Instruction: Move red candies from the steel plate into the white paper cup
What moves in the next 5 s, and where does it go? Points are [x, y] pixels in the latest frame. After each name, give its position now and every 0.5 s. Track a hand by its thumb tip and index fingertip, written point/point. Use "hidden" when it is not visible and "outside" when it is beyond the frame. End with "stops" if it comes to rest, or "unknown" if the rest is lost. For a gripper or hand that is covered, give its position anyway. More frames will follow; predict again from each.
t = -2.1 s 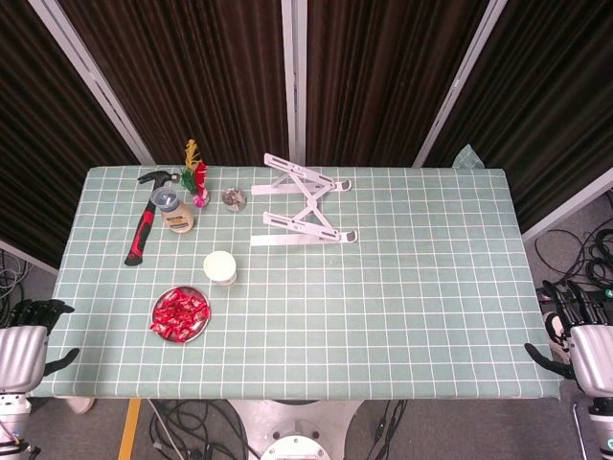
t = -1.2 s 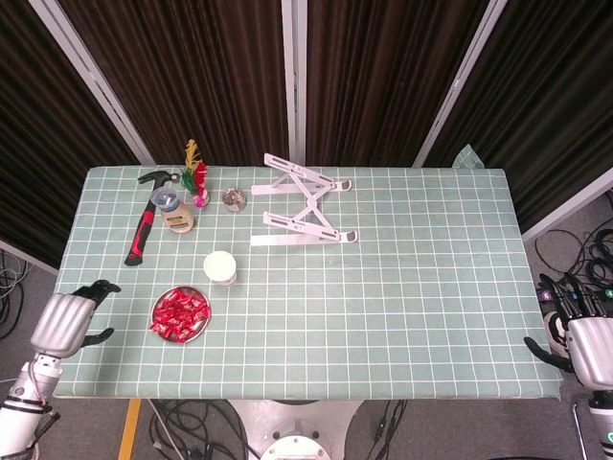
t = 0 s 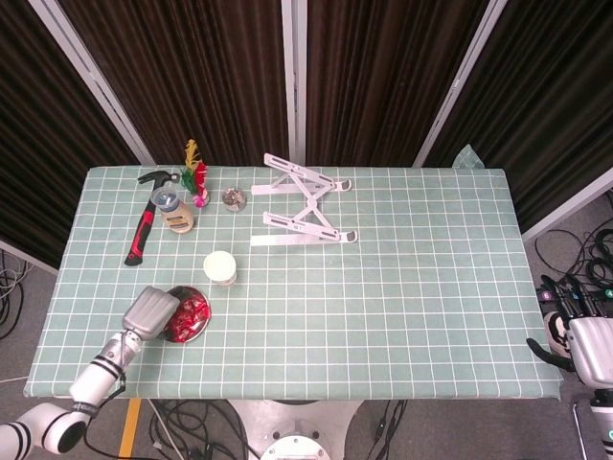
red wrapped candy: [179, 311] [181, 312] [182, 306] [193, 287] [215, 262] [221, 264] [227, 268] stops
left robot hand: [173, 333]/[187, 300] [180, 325]/[189, 303] [185, 313]/[191, 297] [199, 293]/[201, 280] [218, 268]/[219, 258] [221, 268]/[226, 257] [212, 276]/[222, 259] [191, 317]/[203, 288] [201, 327]/[216, 302] [192, 326]/[204, 304] [191, 325]/[201, 303]
right robot hand: [527, 339]/[542, 276] [529, 340]/[544, 277] [530, 340]/[546, 277] [533, 339]/[550, 276] [536, 339]/[554, 276] [536, 338]/[555, 275] [535, 337]/[553, 274] [532, 337]/[548, 274] stops

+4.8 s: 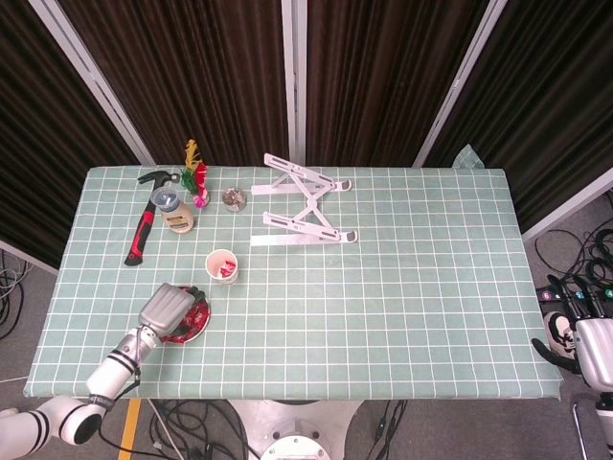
red wrapped candy: [194, 309] [192, 312] [190, 311] [188, 305] [209, 277] [224, 265] stops
left robot hand: [189, 328]/[201, 301] [193, 322]/[200, 305] [193, 318]/[198, 305] [194, 308]/[197, 298] [214, 280]/[215, 271] [227, 266]/[231, 256] [219, 271]/[230, 246] [165, 321]/[178, 289] [167, 333]/[181, 301] [172, 329]/[183, 305] [176, 326]/[184, 309]

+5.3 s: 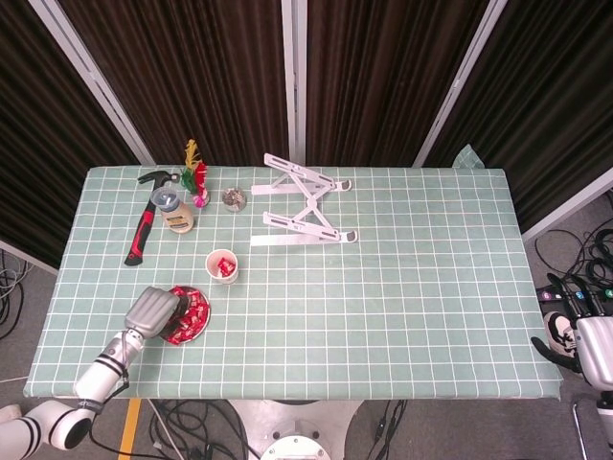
red wrapped candy: [173, 318] [176, 300] [217, 271] [226, 267] stops
red wrapped candy: hidden hidden hidden hidden hidden [167, 304] [166, 304] [165, 304] [165, 303] [185, 277] [211, 265]
left robot hand: [178, 324]/[183, 310] [182, 304]/[185, 294] [224, 274]/[228, 266] [233, 270]/[238, 259] [213, 277]/[217, 262] [176, 299]/[180, 279] [166, 314]/[171, 296] [166, 312]/[170, 295] [166, 310]/[169, 296] [185, 282]/[186, 271] [207, 271]/[212, 257]

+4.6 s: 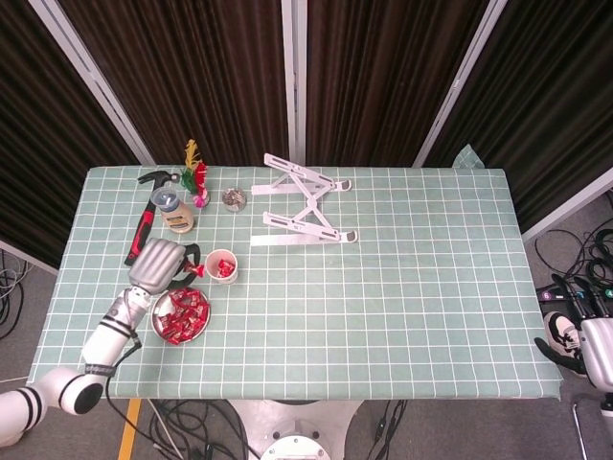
red wrapped candy: [194, 269] [215, 264] [223, 263] stops
red wrapped candy: [190, 321] [190, 321] [190, 321] [190, 321] [190, 321] [190, 320] [187, 308] [198, 277] [219, 260] [223, 263] [225, 264]
left robot hand: [194, 274]/[196, 264] [210, 271]/[216, 255] [198, 286]/[205, 263] [182, 317]/[191, 291] [184, 329]/[194, 306] [189, 327]/[197, 308] [190, 314]/[195, 299] [203, 284]/[206, 272] [220, 270]/[227, 256] [198, 281]/[205, 262] [187, 311]/[190, 287]

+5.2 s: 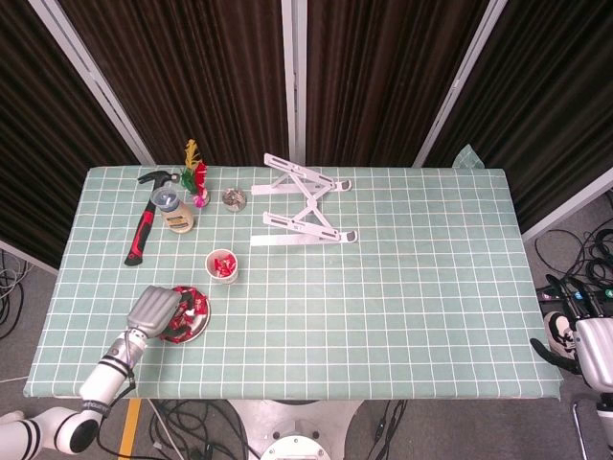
red wrapped candy: [180, 323] [181, 320] [183, 321] [199, 273] [215, 263] stops
red wrapped candy: [172, 312] [172, 312] [172, 312] [172, 312] [172, 312] [172, 312] [172, 312] [172, 312] [172, 312] [179, 292] [212, 269]
left robot hand: [187, 328]/[189, 302] [182, 326]/[185, 310] [184, 327]/[185, 312] [199, 279]/[201, 266] [216, 268]/[218, 256] [193, 277]/[198, 248] [180, 307]/[180, 277] [177, 321]/[179, 297] [177, 319]/[178, 303] [185, 296]/[187, 285] [216, 273]/[219, 263]

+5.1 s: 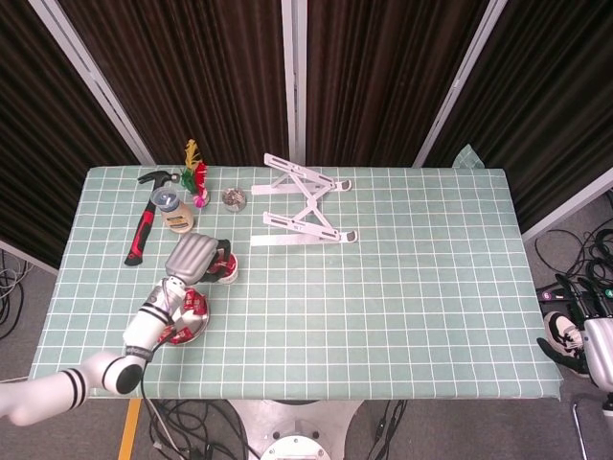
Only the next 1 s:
left robot hand: [223, 269]/[226, 259] [216, 271]/[223, 247] [152, 283]/[157, 249]

